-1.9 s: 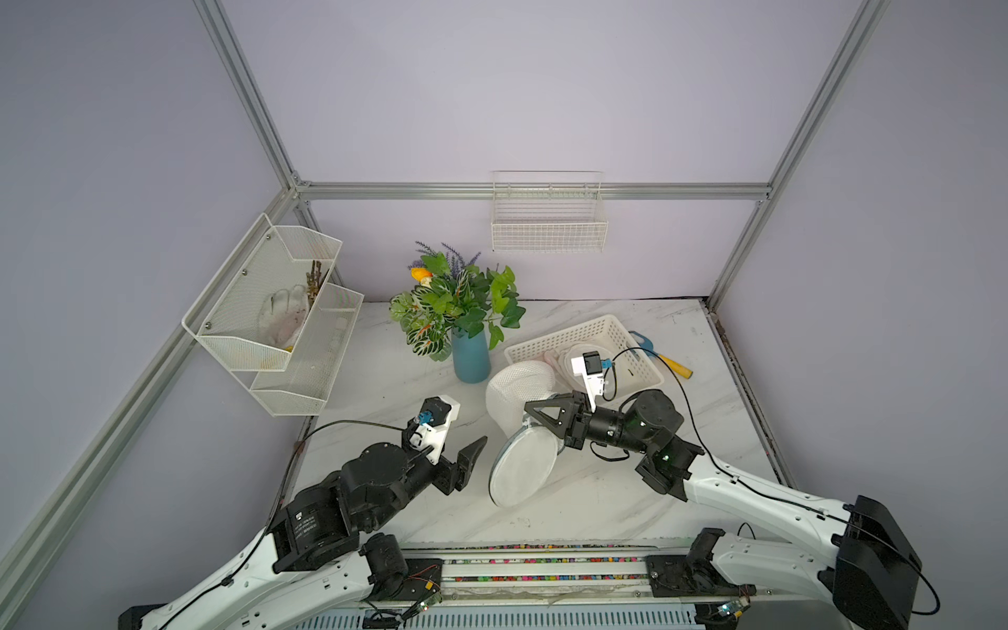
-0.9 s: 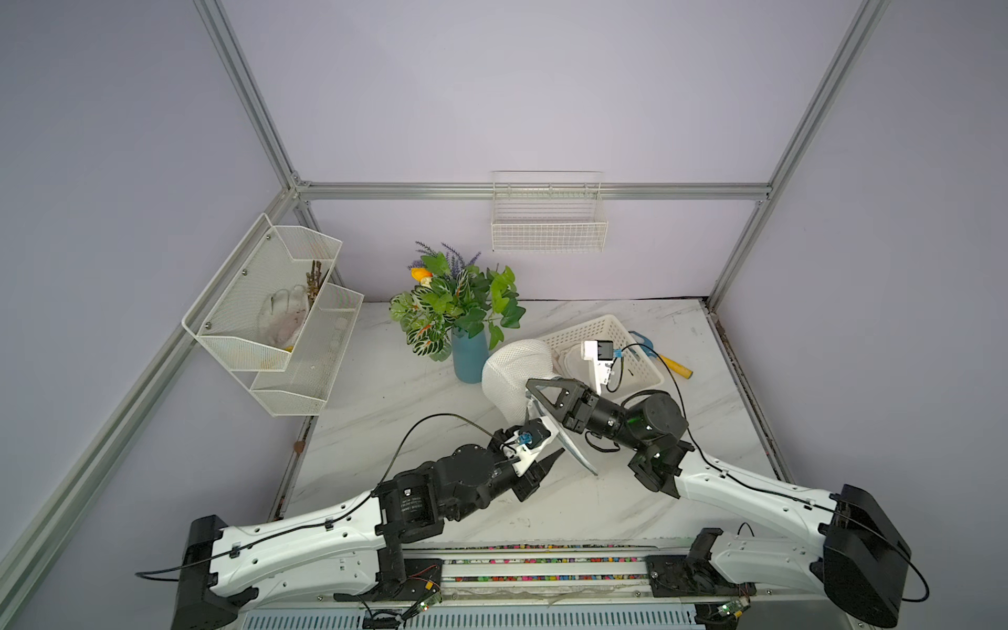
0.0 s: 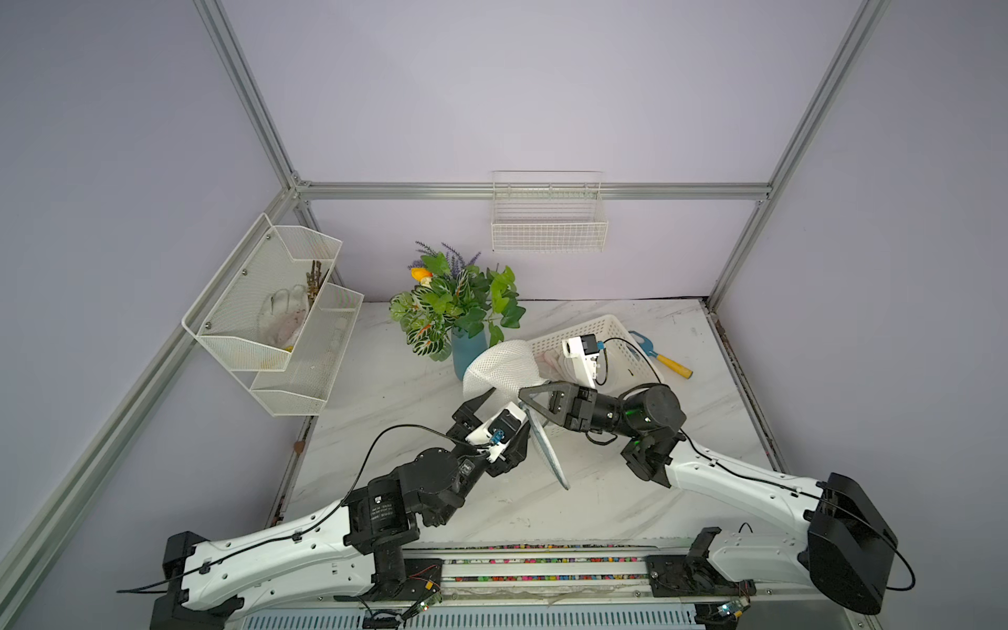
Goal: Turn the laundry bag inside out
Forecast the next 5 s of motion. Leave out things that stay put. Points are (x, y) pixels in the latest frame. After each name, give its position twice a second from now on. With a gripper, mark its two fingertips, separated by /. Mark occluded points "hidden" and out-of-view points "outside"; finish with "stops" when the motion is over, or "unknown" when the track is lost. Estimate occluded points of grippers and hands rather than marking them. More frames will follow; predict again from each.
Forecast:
white mesh laundry bag with grey trim: (513, 402) (512, 403) (520, 409) (515, 427) (514, 432) (513, 431) (516, 436) (521, 452) (520, 458) (522, 458) (530, 448)
robot's left gripper: (495, 390)/(529, 421) (487, 389)/(507, 405) (500, 409)/(501, 410) (488, 416)/(488, 416) (489, 419)/(489, 419) (487, 416)/(489, 417) (456, 424)/(483, 456) (498, 426)/(516, 464) (501, 437)/(511, 458) (509, 445)/(511, 448) (516, 421)/(517, 422)
robot's right gripper: (520, 394)/(519, 394) (523, 392)/(522, 391) (528, 390)/(527, 389) (531, 418)/(534, 408) (517, 429)/(523, 420) (514, 422)/(515, 421) (518, 420)/(519, 419) (516, 436)/(516, 435) (515, 435)/(514, 433) (513, 435)/(512, 433) (553, 396)/(566, 382)

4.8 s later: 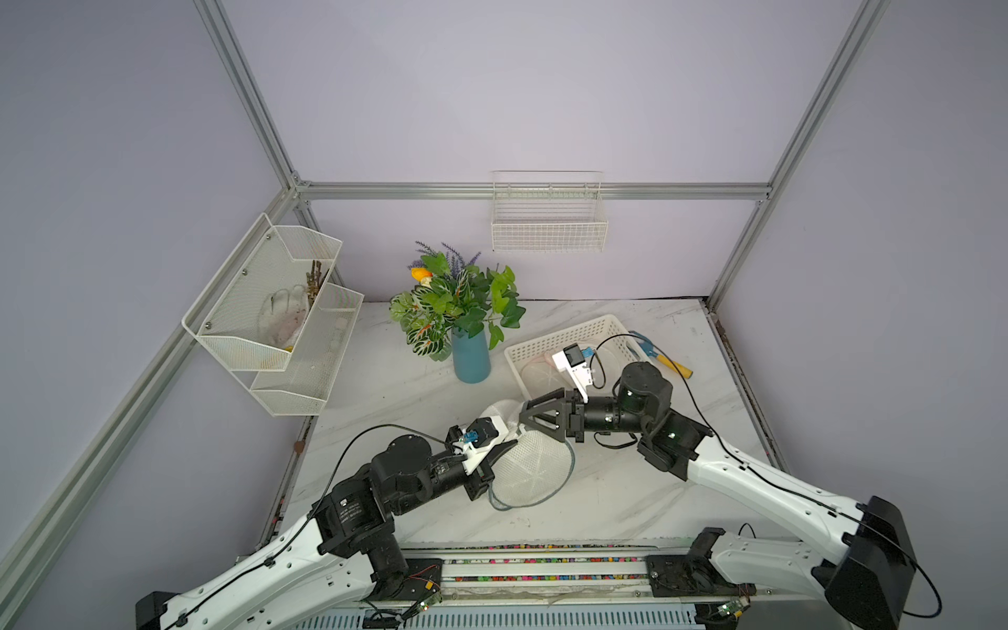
white mesh laundry bag with grey trim: (524, 457) (536, 444) (545, 452) (541, 444) (543, 447) (542, 449) (538, 452) (534, 458) (528, 466) (522, 474) (531, 477)
robot's left gripper: (516, 440)/(516, 441) (526, 418)/(527, 419) (537, 423)/(538, 425) (541, 421)/(543, 422) (542, 424)/(543, 425) (542, 426)/(543, 428) (543, 429)/(544, 431) (530, 435)/(531, 437) (522, 449)/(523, 451) (516, 459)/(517, 460) (499, 445)/(517, 474)
robot's right gripper: (520, 417)/(523, 409) (544, 446)/(556, 423) (550, 433)/(560, 416) (546, 420)/(558, 404) (553, 408)/(559, 402) (551, 412)/(555, 407) (554, 415)/(556, 413) (550, 425)/(552, 423) (547, 441)/(548, 439) (554, 451)/(555, 451) (548, 450)/(549, 450)

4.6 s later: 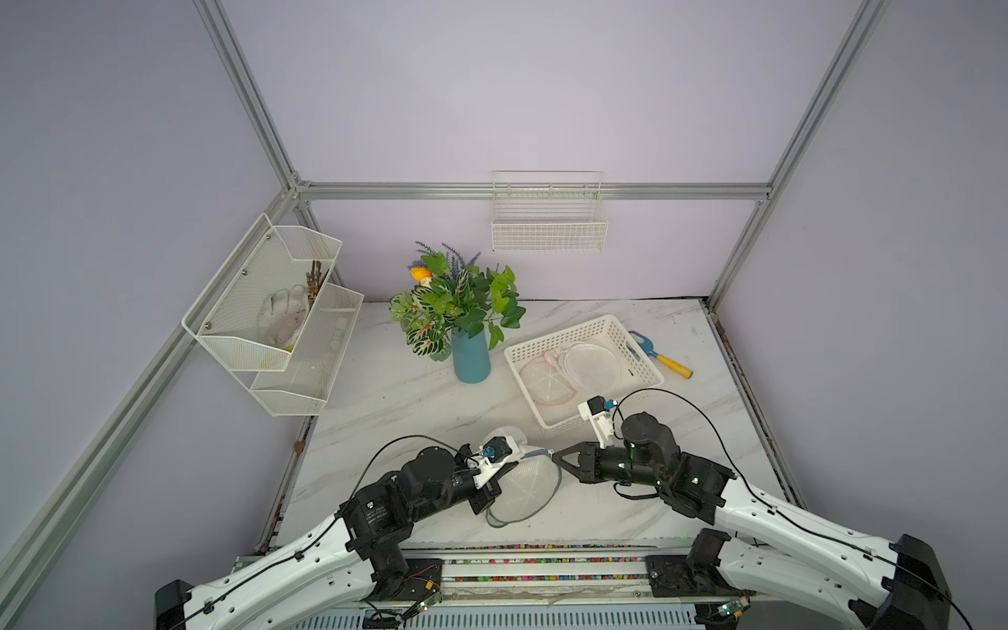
white mesh laundry bag with grey trim: (521, 476) (533, 477) (544, 478) (547, 474) (535, 466) (530, 468) (535, 477) (531, 476) (527, 471) (529, 469) (532, 463)
robot's left gripper: (515, 460)/(516, 461) (495, 446)/(514, 475) (521, 454)/(534, 474) (522, 453)/(524, 456) (517, 454)/(518, 454) (498, 449)/(516, 473) (505, 445)/(519, 467) (512, 460)/(514, 463) (506, 464)/(506, 464) (503, 455)/(518, 479) (518, 457)/(525, 469)
robot's right gripper: (554, 455)/(555, 455) (546, 446)/(547, 446) (535, 453)/(536, 452) (530, 450)/(532, 450) (551, 437)/(552, 436) (556, 445)/(557, 445) (530, 456)/(531, 456) (528, 462)/(529, 461) (550, 457)/(551, 456) (548, 458)/(549, 458) (534, 466)/(535, 466)

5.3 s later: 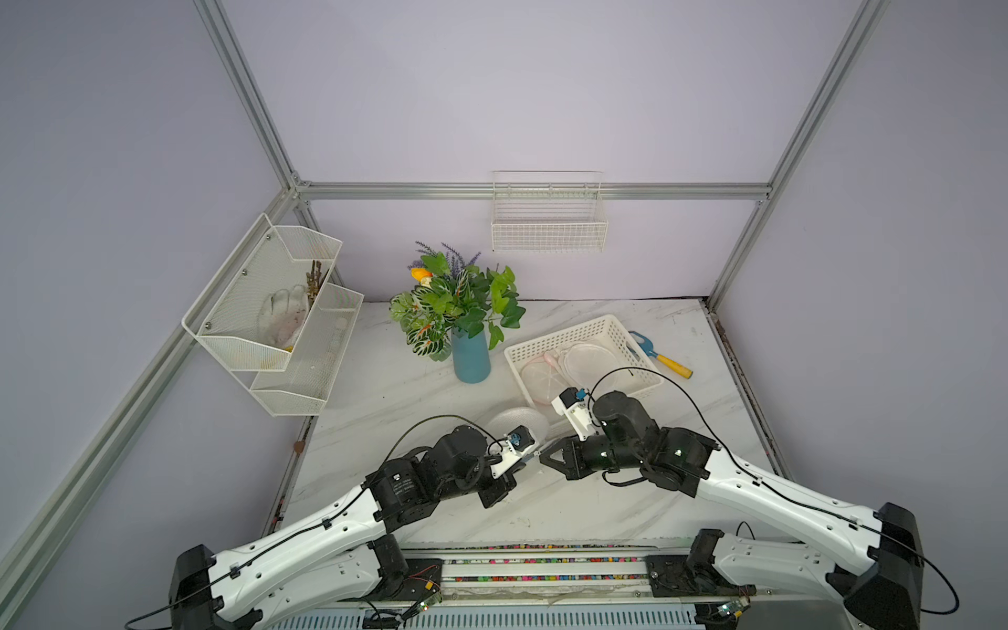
white mesh laundry bag with grey trim: (528, 452) (523, 461) (532, 467) (528, 456) (526, 460) (543, 462) (547, 461) (535, 458) (533, 457) (530, 457) (514, 432)
robot's left gripper: (522, 463)/(523, 464) (512, 470)/(516, 476) (517, 449)/(529, 469) (527, 461)/(527, 462) (518, 467)/(519, 468) (520, 449)/(531, 470) (529, 460)/(531, 465) (528, 462)/(528, 463) (526, 463)/(526, 464) (518, 456)/(518, 456) (488, 430)/(489, 430)
robot's right gripper: (542, 458)/(543, 457) (565, 468)/(566, 468) (540, 459)/(541, 459) (544, 457)/(545, 457) (571, 464)/(572, 464) (549, 460)/(551, 460) (542, 460)/(544, 459) (566, 452)/(567, 452) (563, 456)/(572, 455) (568, 444)/(589, 441) (564, 439)/(585, 438)

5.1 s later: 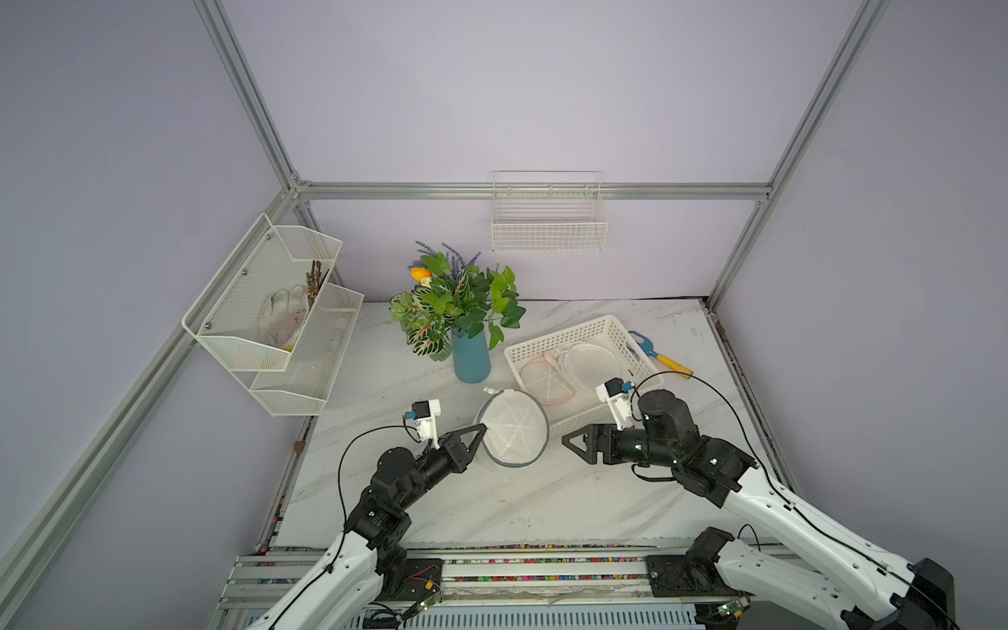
white mesh laundry bag with grey trim: (512, 428) (496, 420) (482, 414) (483, 421) (476, 421) stops
robot's left gripper: (483, 427)/(484, 427) (449, 413)/(449, 412) (470, 404)/(470, 403) (463, 426)/(464, 423) (433, 452)/(450, 434) (440, 399)/(454, 392) (467, 422)/(480, 416) (464, 426)/(482, 419) (464, 382)/(491, 381) (456, 383)/(484, 383) (455, 382)/(483, 381)
robot's right gripper: (564, 439)/(584, 438) (563, 439)/(584, 438) (561, 437)/(581, 436) (559, 437)/(579, 436) (559, 437)/(579, 436) (554, 430)/(575, 429) (560, 426)/(581, 425) (567, 417)/(589, 418) (561, 375)/(583, 372) (565, 373)/(580, 369) (578, 370)/(580, 369)

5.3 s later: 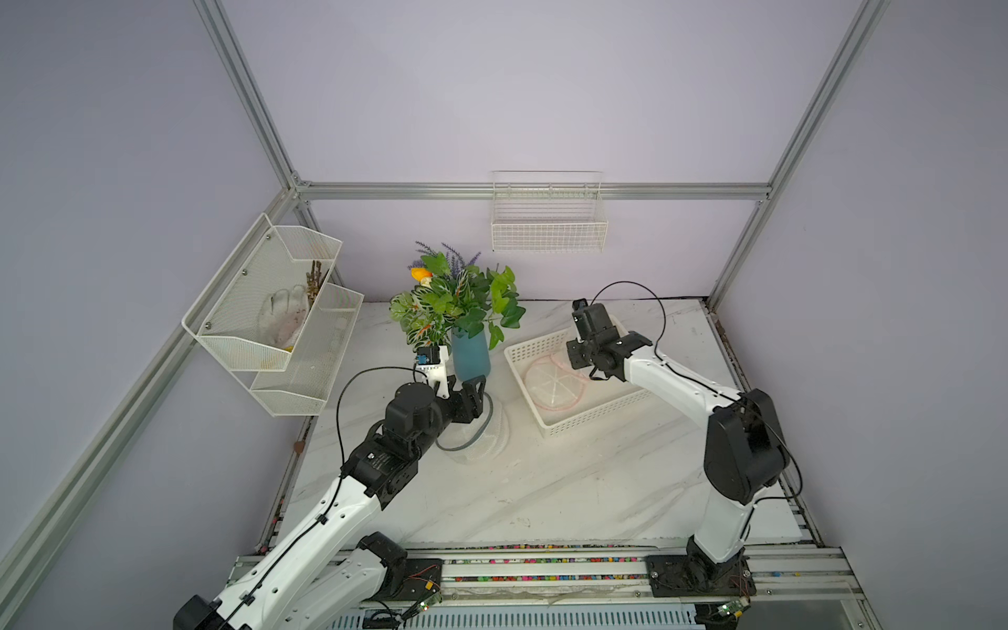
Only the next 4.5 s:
white mesh laundry bag with pink trim: (575, 367) (592, 340) (593, 350) (583, 372) (574, 387) (565, 403) (558, 428) (552, 438) (563, 426) (569, 426)
robot's left gripper: (455, 378)/(484, 378) (450, 360)/(480, 372) (491, 362)/(514, 390) (533, 392)/(552, 430) (539, 388)/(560, 418) (552, 397)/(554, 401) (555, 395)/(555, 396) (550, 400)/(550, 401) (569, 387)/(569, 387) (571, 386)/(571, 386)
robot's right gripper: (582, 346)/(584, 346) (608, 317)/(610, 316) (617, 335)/(620, 334) (592, 377)/(594, 376) (589, 379)/(591, 378) (587, 388)/(588, 388) (577, 398)/(592, 395) (608, 407)/(631, 400) (577, 417)/(601, 406) (571, 396)/(598, 389)

